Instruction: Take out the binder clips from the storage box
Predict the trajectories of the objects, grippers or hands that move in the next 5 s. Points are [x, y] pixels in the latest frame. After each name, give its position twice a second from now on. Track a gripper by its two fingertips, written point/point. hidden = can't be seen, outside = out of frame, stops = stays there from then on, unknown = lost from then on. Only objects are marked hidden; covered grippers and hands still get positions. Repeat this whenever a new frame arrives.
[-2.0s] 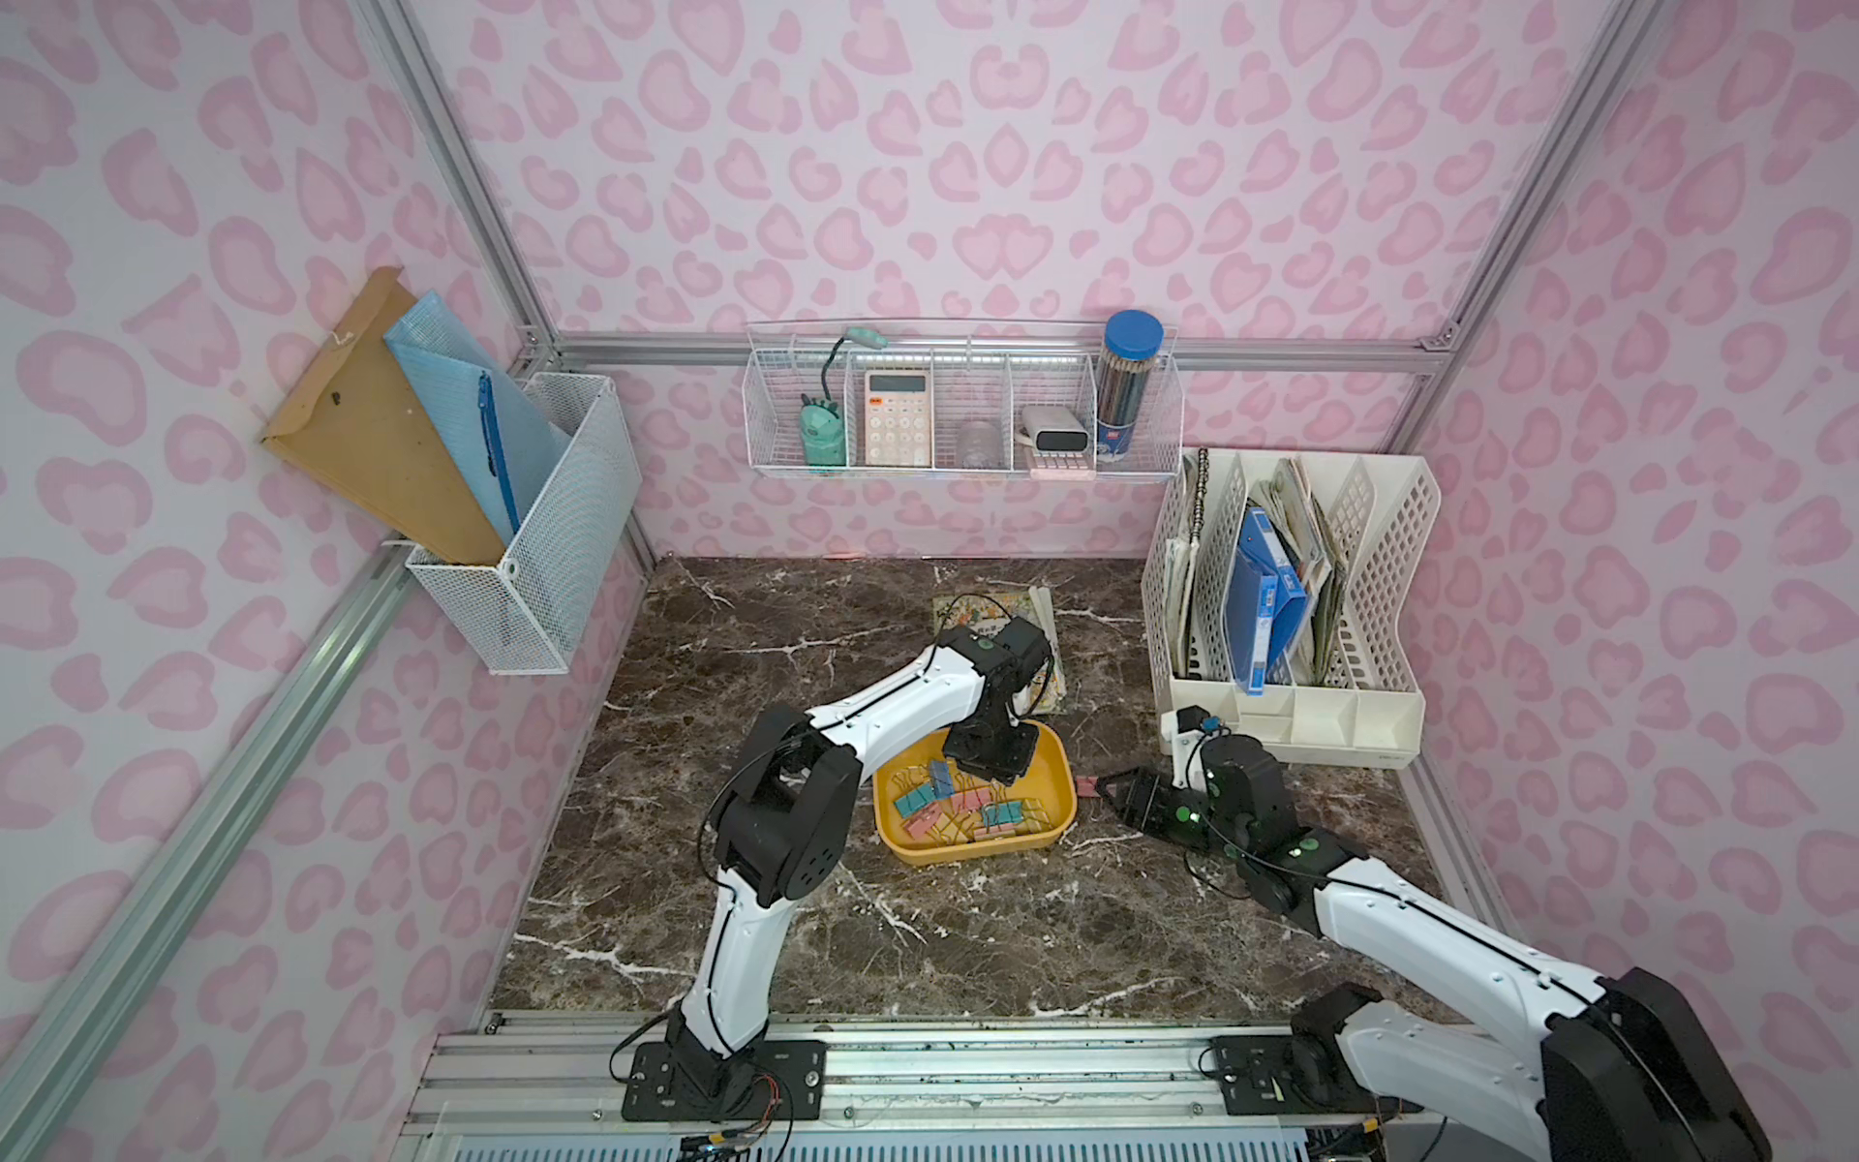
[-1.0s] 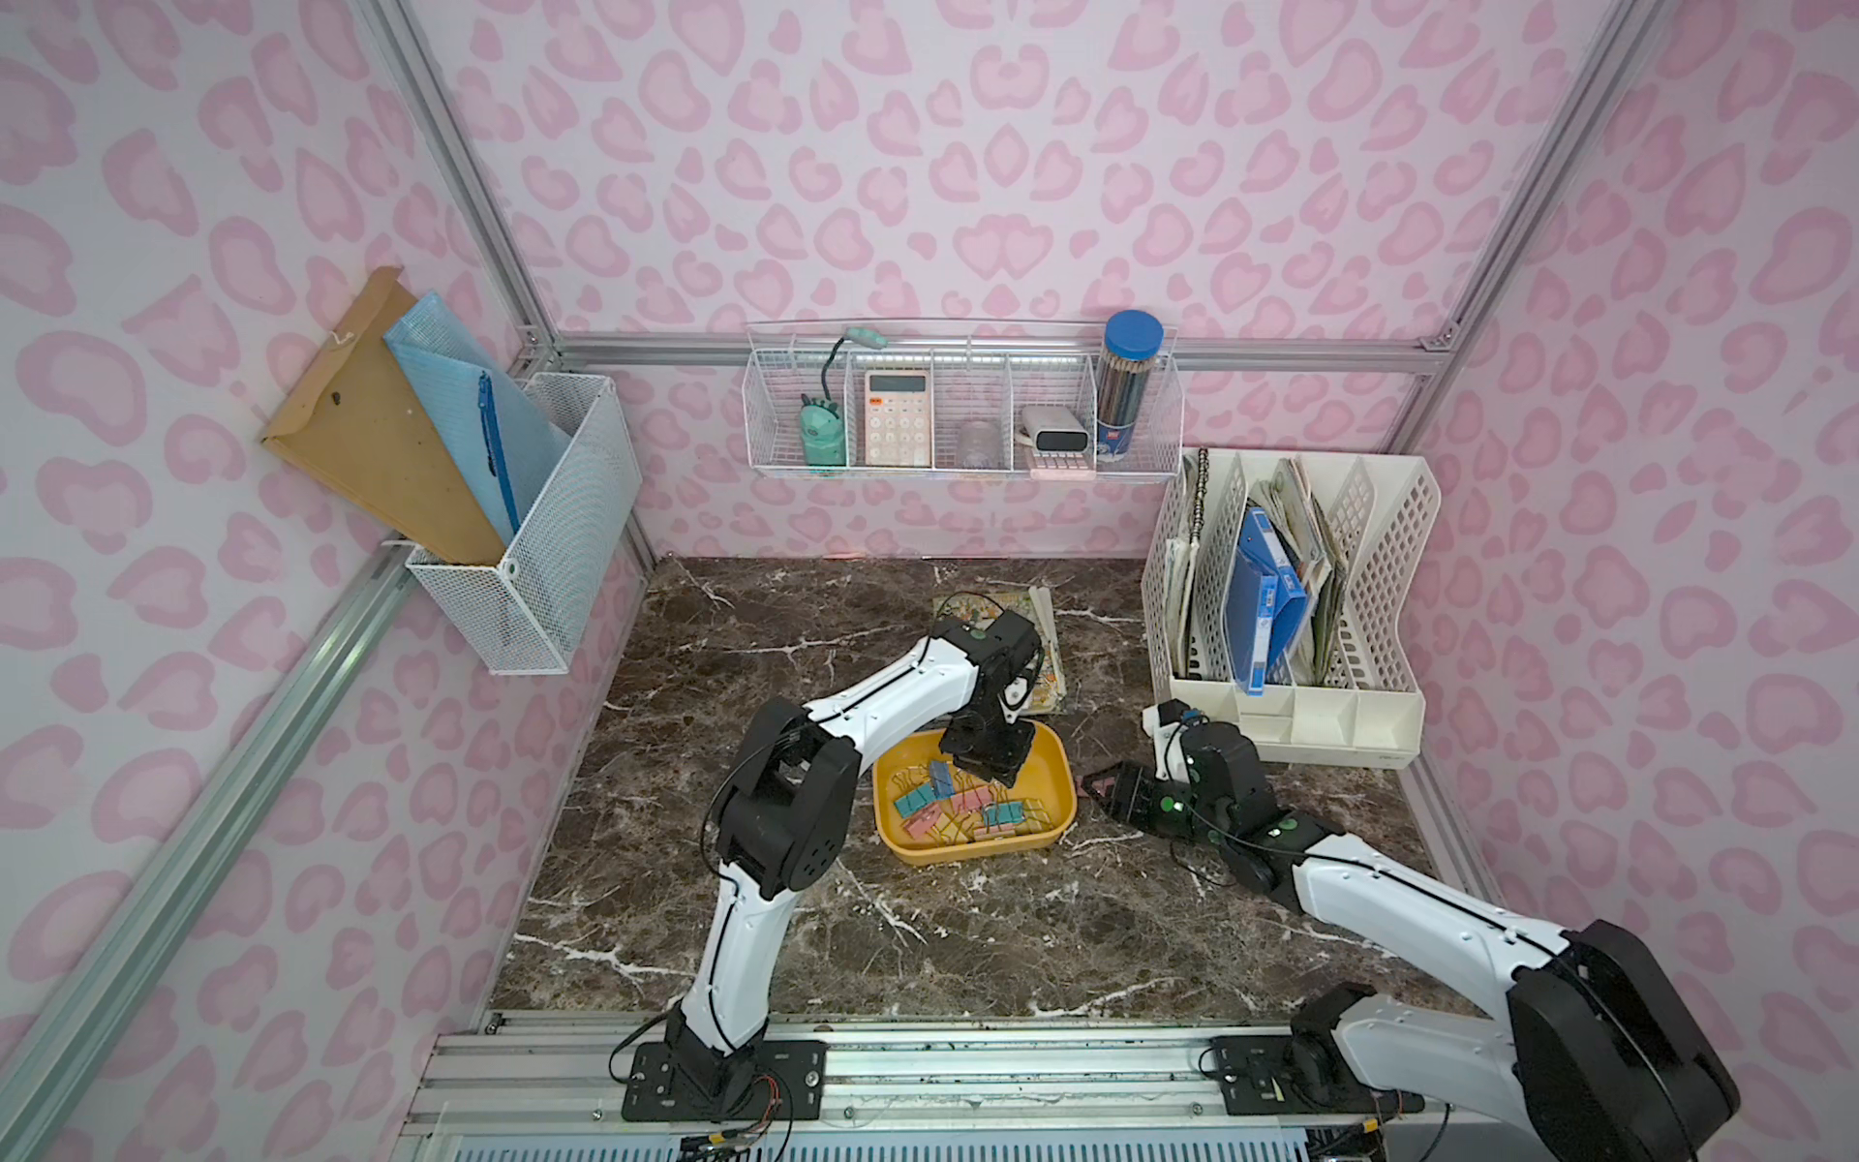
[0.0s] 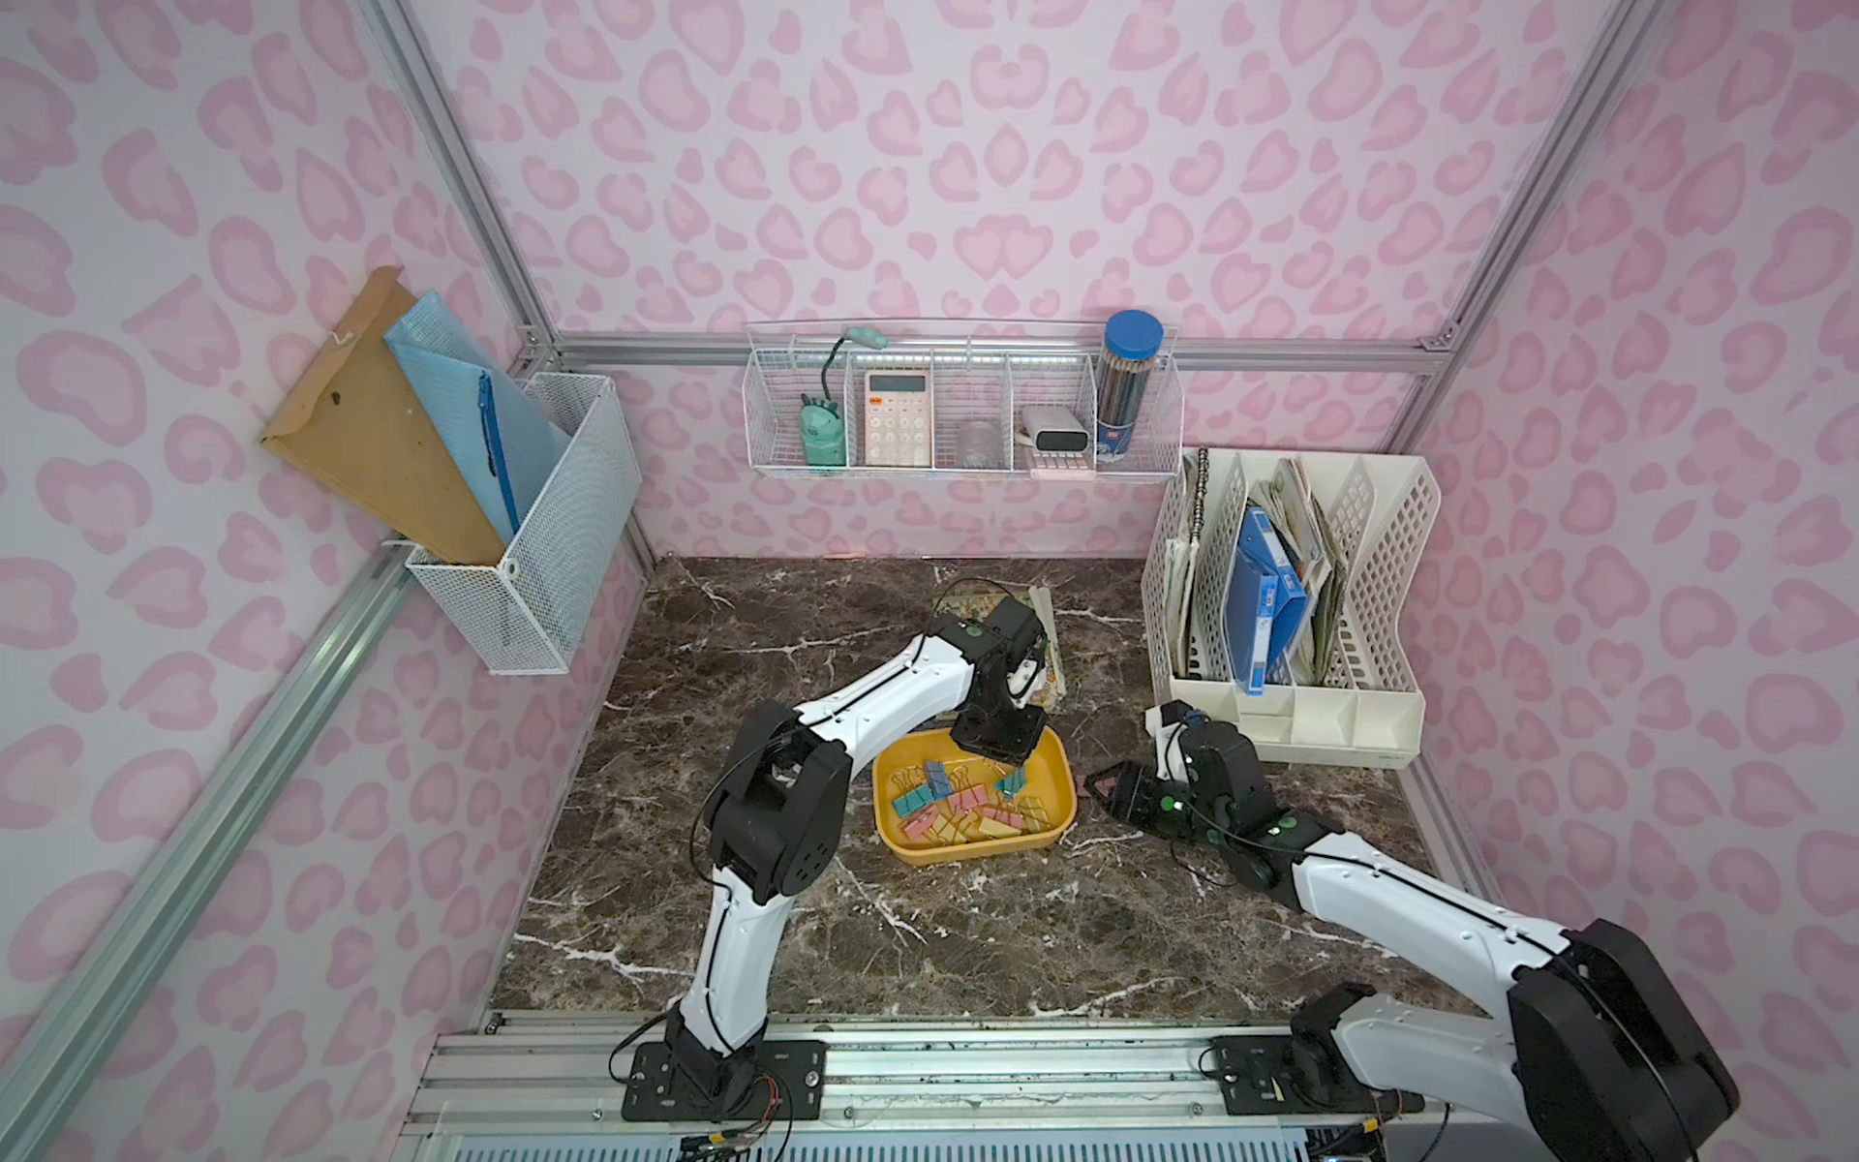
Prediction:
teal binder clip: [1011, 784] [1017, 747] [1005, 761] [993, 761] hidden [973, 749] hidden hidden hidden hidden hidden
left gripper: [1005, 767]/[1019, 761] [1008, 738]/[1022, 732] [999, 749]/[1014, 747] [985, 764]/[1002, 764] [964, 764]/[981, 759] [964, 749]/[982, 747] [854, 781]/[869, 773] [790, 822]/[805, 816] [790, 818]/[806, 814] [788, 814]/[809, 810] [839, 792]/[864, 782]
right gripper: [1083, 776]/[1098, 805] [1092, 773]/[1107, 802] [1098, 764]/[1112, 796] [1098, 767]/[1112, 799] [1091, 762]/[1106, 797] [1089, 761]/[1104, 796] [1046, 764]/[1063, 808] stops

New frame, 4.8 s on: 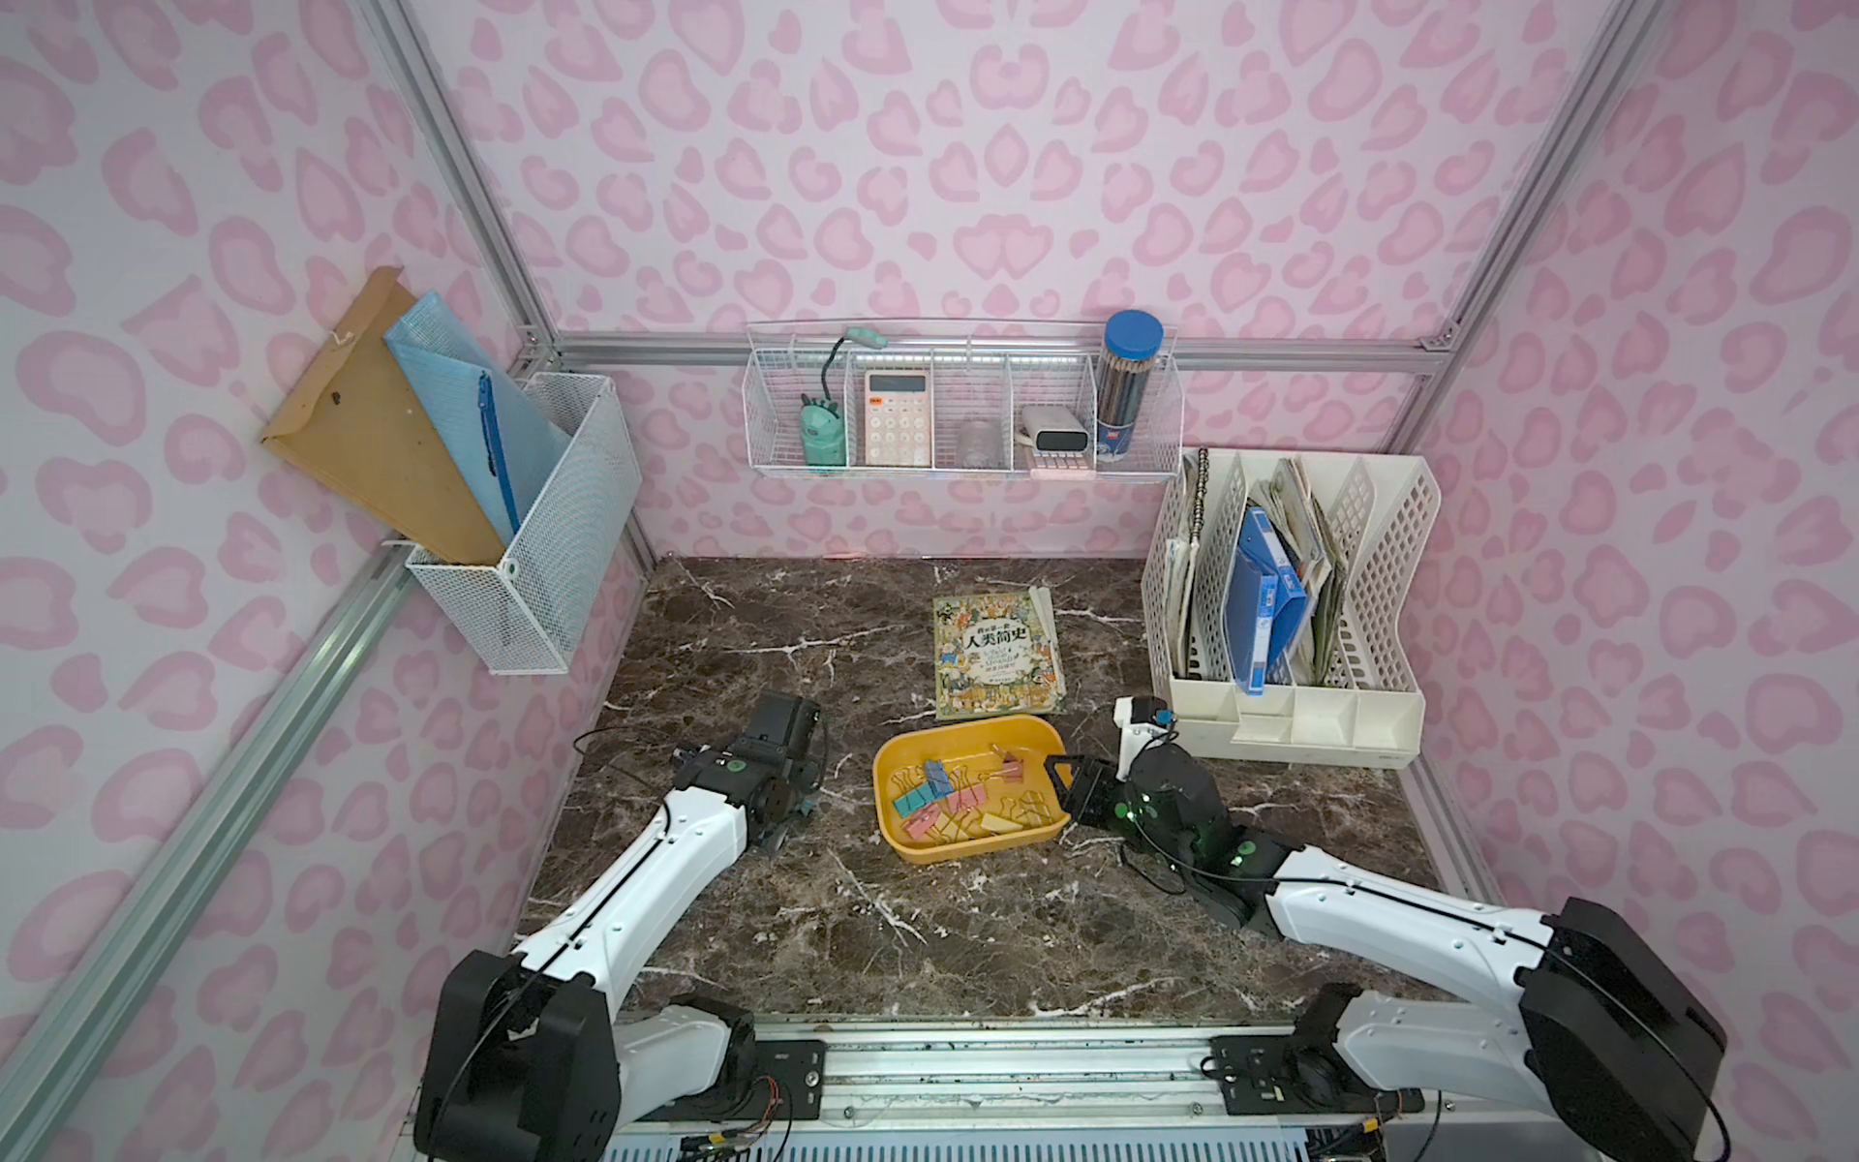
left gripper: [784, 810]/[810, 805] [907, 771]/[930, 756] [920, 776]/[943, 762] [925, 780]/[946, 767] [929, 774]/[944, 765] [917, 767]/[931, 756] [901, 760]/[916, 747] [883, 765]/[897, 751] [860, 790]/[874, 777] [837, 815]/[851, 803] [826, 828]/[840, 816]

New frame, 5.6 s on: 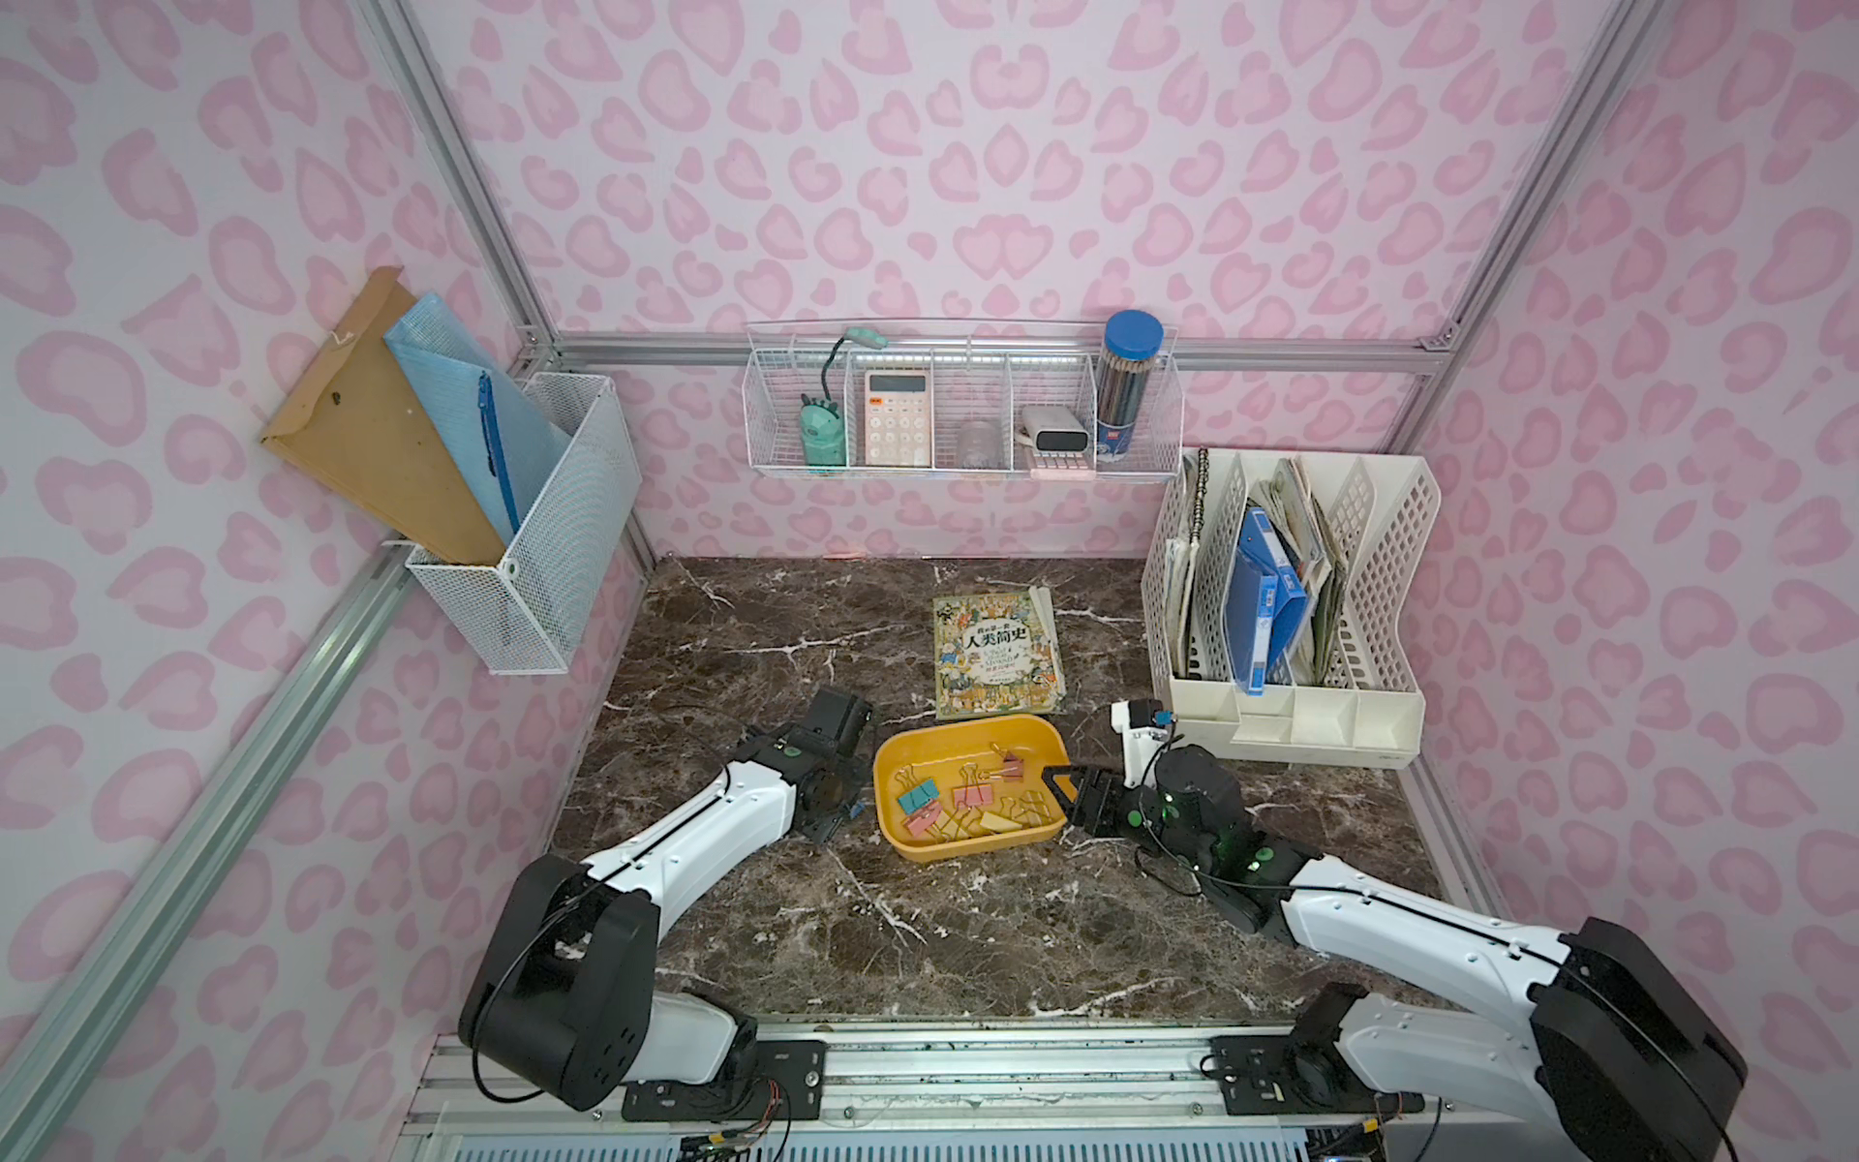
left gripper: [822, 834]/[837, 822] [820, 836]/[837, 824] [823, 835]/[841, 824] [824, 833]/[845, 816] [865, 801]/[892, 780] [956, 750]/[984, 733] [977, 762]/[1003, 747] [994, 772]/[1016, 757] [1003, 778]/[1023, 761] [1011, 761]/[1025, 752] [1011, 759]/[1023, 752]

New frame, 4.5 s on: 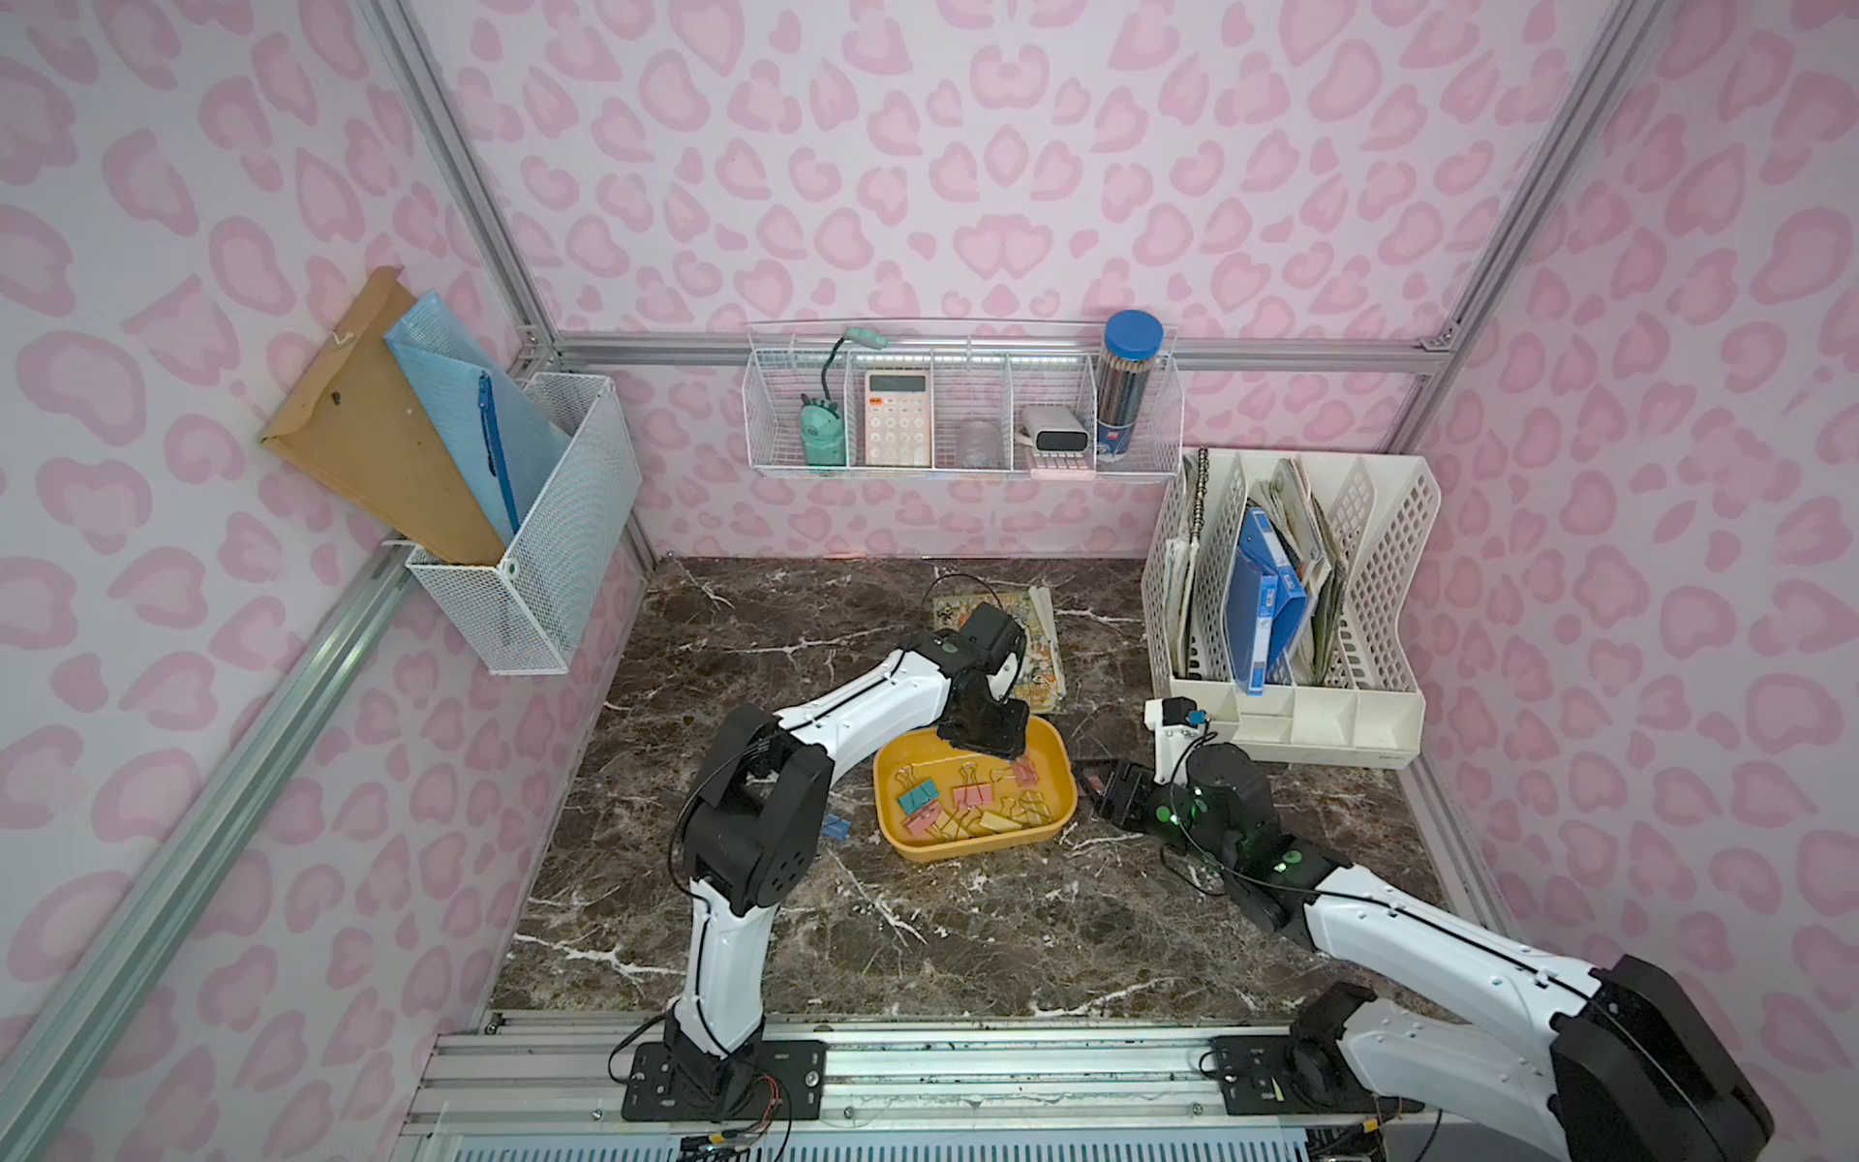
pink binder clip: [1025, 770] [1025, 770] [1025, 770] [1021, 739] [906, 712] [787, 764] [758, 805] [760, 803] [758, 799] hidden hidden
left gripper: [1011, 761]/[1025, 752] [1011, 759]/[1023, 752] [1011, 758]/[1022, 752] [1003, 731]/[1012, 723] [889, 719]/[898, 708] [771, 770]/[781, 758] [741, 805]/[752, 793] [741, 806]/[754, 792] [742, 794]/[761, 772] [797, 778]/[821, 757] [896, 771]/[921, 762]
right gripper: [1075, 761]/[1095, 805] [1075, 761]/[1095, 805] [1075, 761]/[1095, 805] [1077, 757]/[1099, 803] [1050, 750]/[1076, 798] [1021, 745]/[1051, 792] [1012, 745]/[1044, 792] [1012, 747]/[1044, 793] [1021, 745]/[1052, 793] [1034, 749]/[1062, 797] [1045, 760]/[1072, 804]

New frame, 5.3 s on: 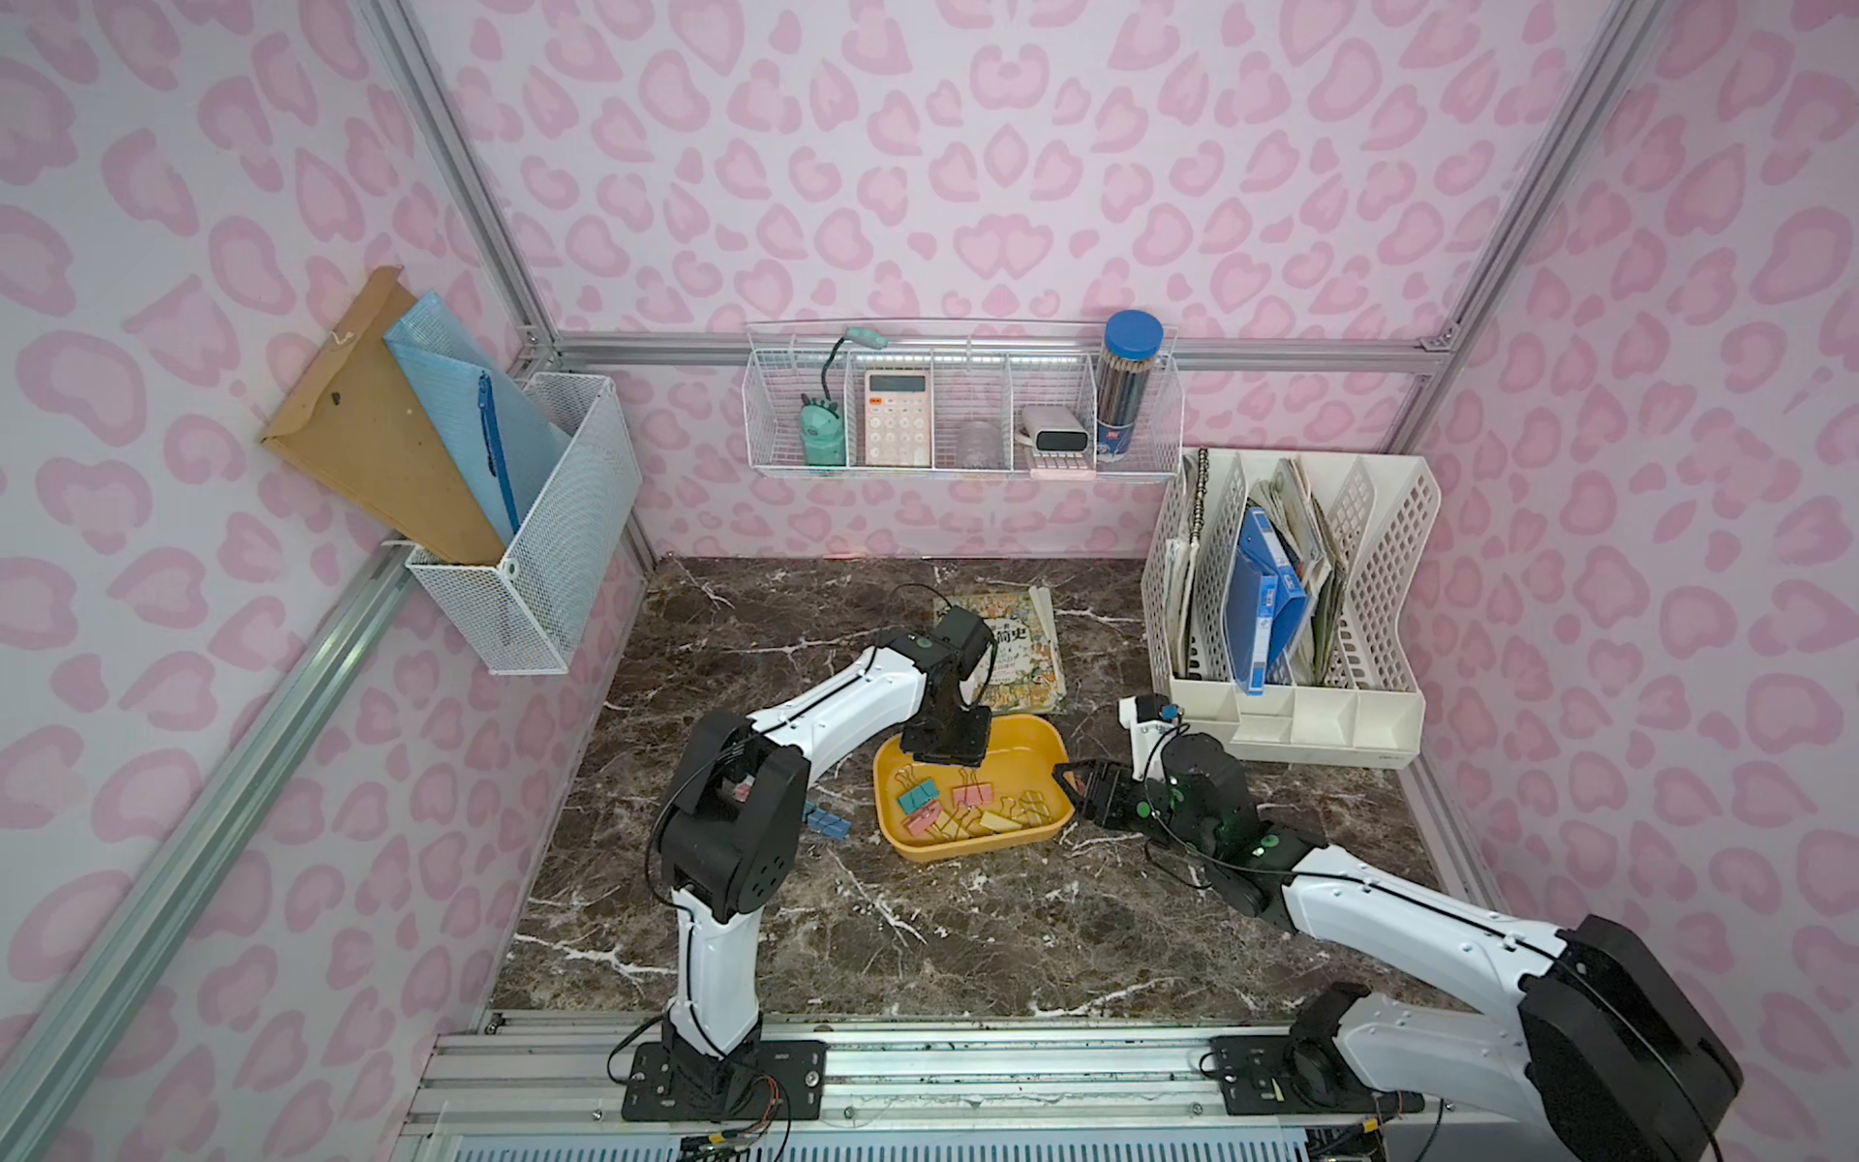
pink binder clip: [970, 799] [974, 797] [990, 786] [992, 781] [997, 769] [999, 750] [957, 744] [895, 752] hidden hidden hidden
left gripper: [956, 767]/[982, 764] [962, 773]/[985, 767] [968, 775]/[985, 769] [972, 771]/[987, 765] [978, 760]/[992, 754] [984, 742]/[995, 733] [938, 749]/[949, 736] [832, 814]/[843, 801] [760, 882]/[774, 870] stops
right gripper: [1051, 767]/[1078, 808] [1043, 770]/[1069, 810] [1043, 769]/[1069, 810] [1044, 767]/[1070, 808] [1047, 767]/[1073, 807] [1054, 765]/[1079, 804] [1058, 759]/[1083, 803] [1040, 761]/[1068, 806] [1022, 762]/[1054, 808] [1019, 764]/[1051, 808] [1006, 771]/[1034, 808]

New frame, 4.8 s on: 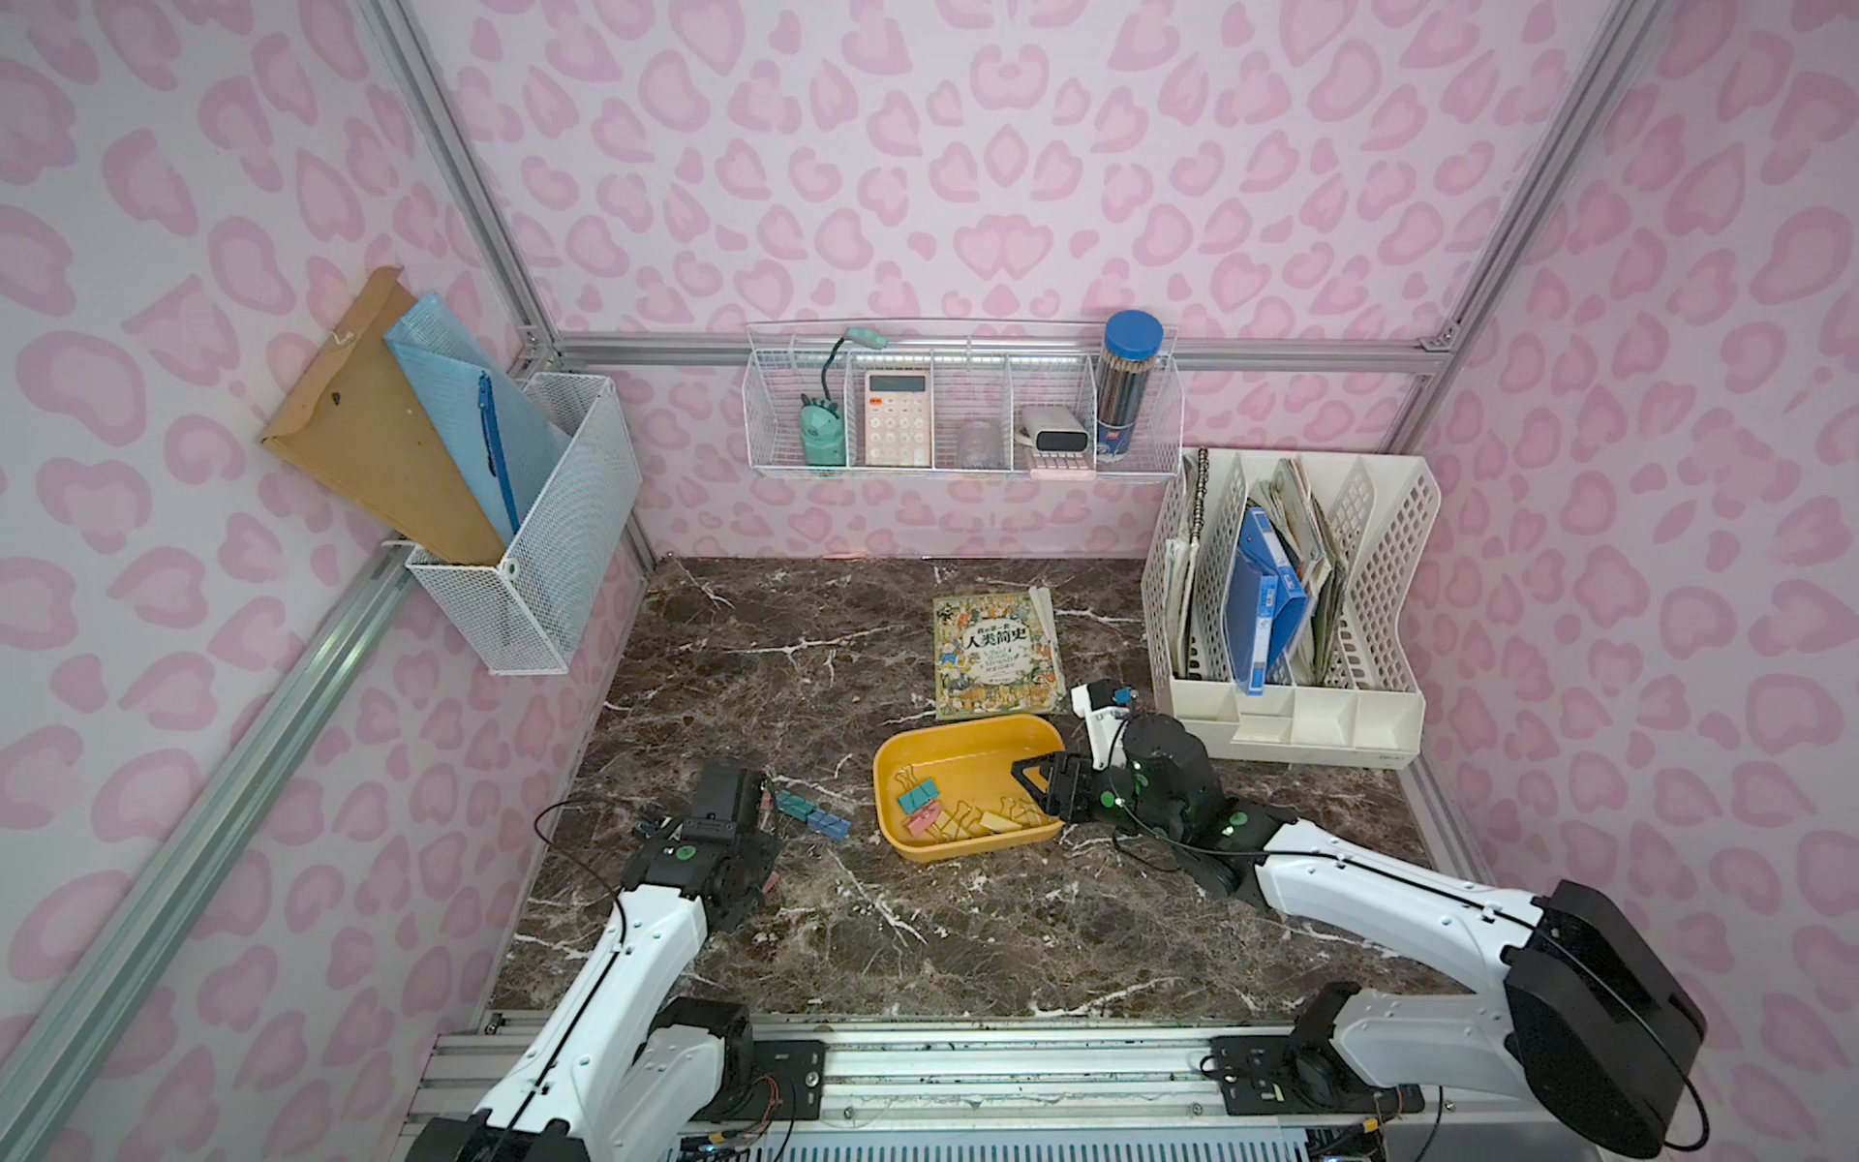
yellow binder clip: [999, 822] [999, 822] [999, 822] [999, 822] [992, 807] [1001, 762] [1123, 768] [1128, 824] [1130, 844] [1114, 845] [1107, 840]
left gripper: [747, 886]/[764, 874] [744, 881]/[769, 854] [788, 836]/[814, 807] [851, 796]/[872, 772] [865, 788]/[885, 764] [886, 777]/[906, 754] [947, 776]/[970, 752] stops
right gripper: [1011, 764]/[1040, 805] [995, 785]/[1022, 815] [992, 792]/[1016, 818] [991, 801]/[1014, 822] [990, 792]/[1011, 812] [1011, 752]/[1026, 775] [1139, 769]/[1147, 795] [1145, 829]/[1151, 847] [1144, 847]/[1150, 862] [1128, 846]/[1134, 860] [1118, 840]/[1124, 860]

